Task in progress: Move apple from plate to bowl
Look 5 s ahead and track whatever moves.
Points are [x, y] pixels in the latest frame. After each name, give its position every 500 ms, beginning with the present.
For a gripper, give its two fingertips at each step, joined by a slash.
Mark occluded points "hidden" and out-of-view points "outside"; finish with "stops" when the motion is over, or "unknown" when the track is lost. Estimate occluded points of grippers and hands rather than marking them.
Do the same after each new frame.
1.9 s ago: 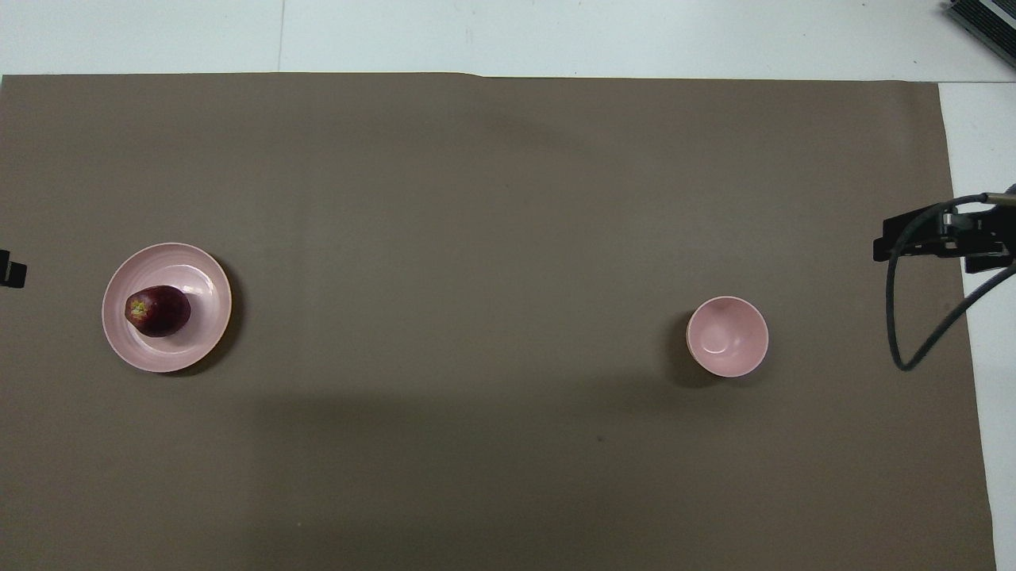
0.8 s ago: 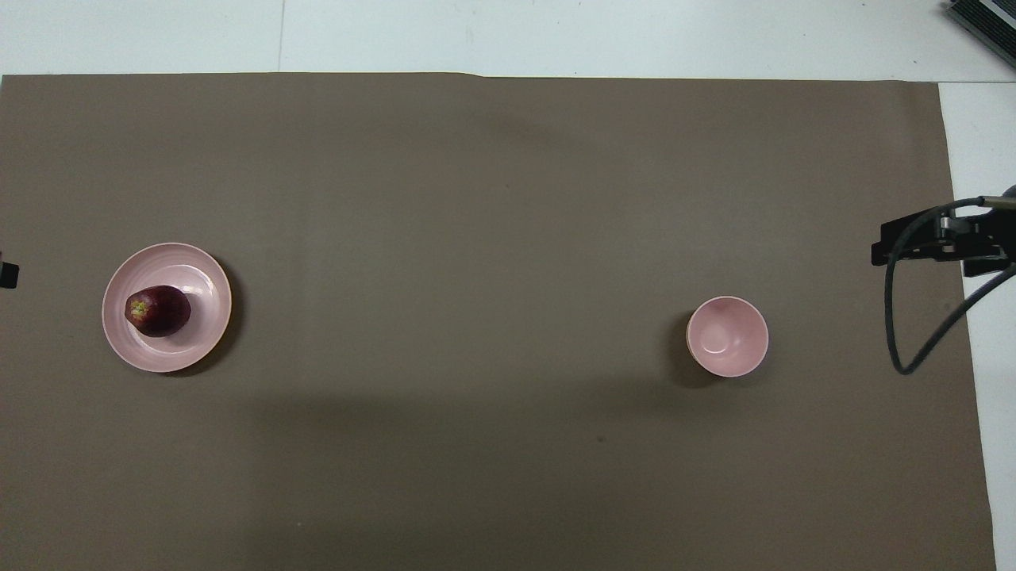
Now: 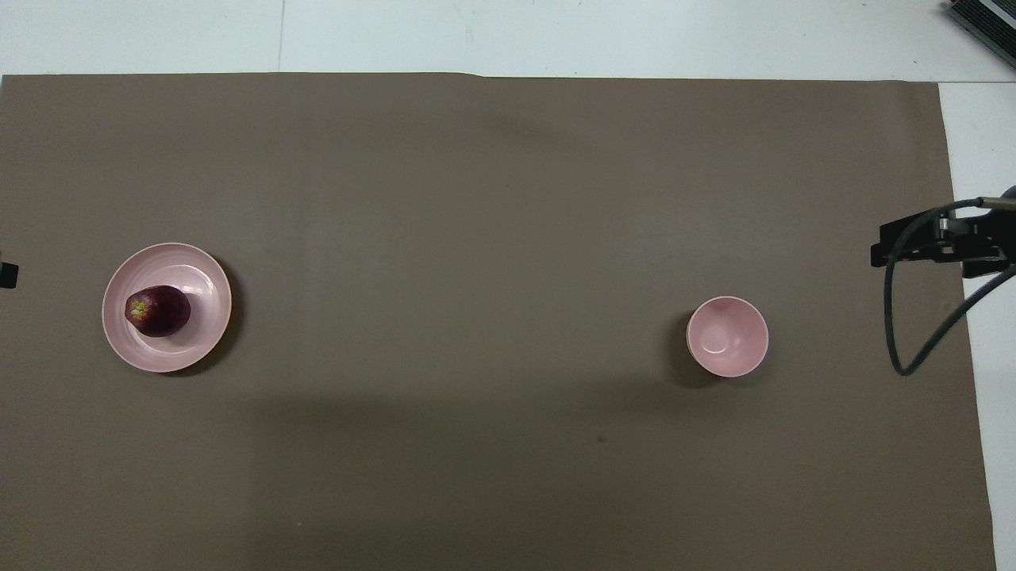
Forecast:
robot's left gripper: [4, 275]/outside [1, 275]/outside [6, 275]/outside [14, 263]/outside [63, 267]/outside [85, 274]/[5, 267] [125, 279]/[54, 274] [170, 280]/[108, 275] [177, 292]/[116, 288] [156, 308]/[121, 307] [151, 292]/[114, 290]

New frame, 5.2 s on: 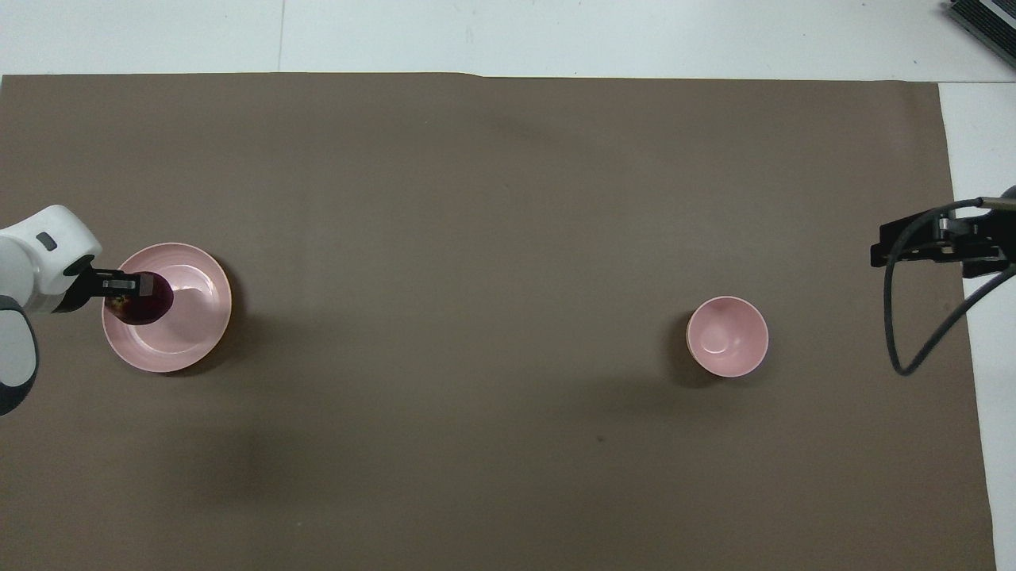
dark red apple: [140, 298] [202, 274] [292, 255] [398, 251] [472, 268] [511, 291] [508, 294] [506, 295] [506, 295] [511, 293] [522, 289]
robot's left gripper: [146, 281]/[109, 279] [197, 255]/[166, 260] [284, 232]/[258, 241] [393, 222]/[367, 234] [479, 246]/[451, 258] [508, 271]/[479, 282] [504, 273]/[475, 284] [505, 275]/[475, 287] [504, 275]/[474, 286] [504, 274]/[475, 286] [504, 267]/[453, 287]
robot's right gripper: [962, 267]/[877, 257] [962, 267]/[877, 257] [940, 287]/[856, 277] [768, 320]/[701, 283] [630, 310]/[585, 255] [549, 307]/[512, 246] [538, 305]/[505, 244] [532, 320]/[496, 261] [522, 321]/[491, 272] [521, 318]/[491, 274] [531, 309]/[503, 267]

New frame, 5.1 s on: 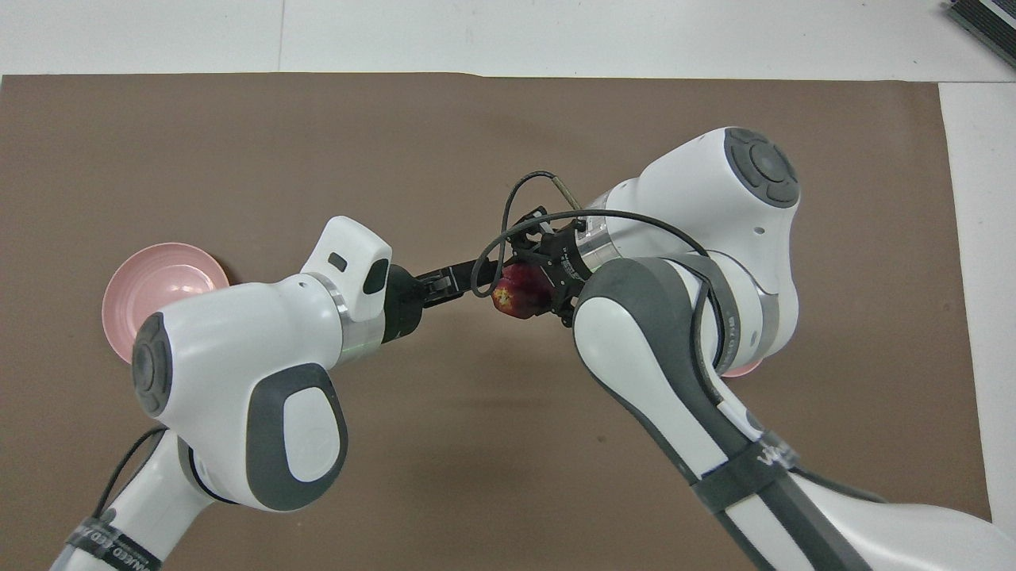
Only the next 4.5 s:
dark red apple: [524, 289] [600, 272] [680, 280] [720, 307] [721, 334] stops
robot's left gripper: [497, 267]/[446, 286] [387, 264]/[328, 274] [284, 245]/[214, 244] [212, 231]/[130, 228] [96, 253]/[5, 244] [84, 257]/outside [74, 273]/outside stops
robot's right gripper: [535, 308]/[507, 266] [618, 285]/[584, 248] [703, 272]/[658, 255] [747, 312]/[703, 303] [751, 331]/[707, 324] [791, 295]/[726, 291] [886, 276]/[808, 270] [959, 286]/[867, 278] [965, 285]/[873, 275] [969, 285]/[878, 274]

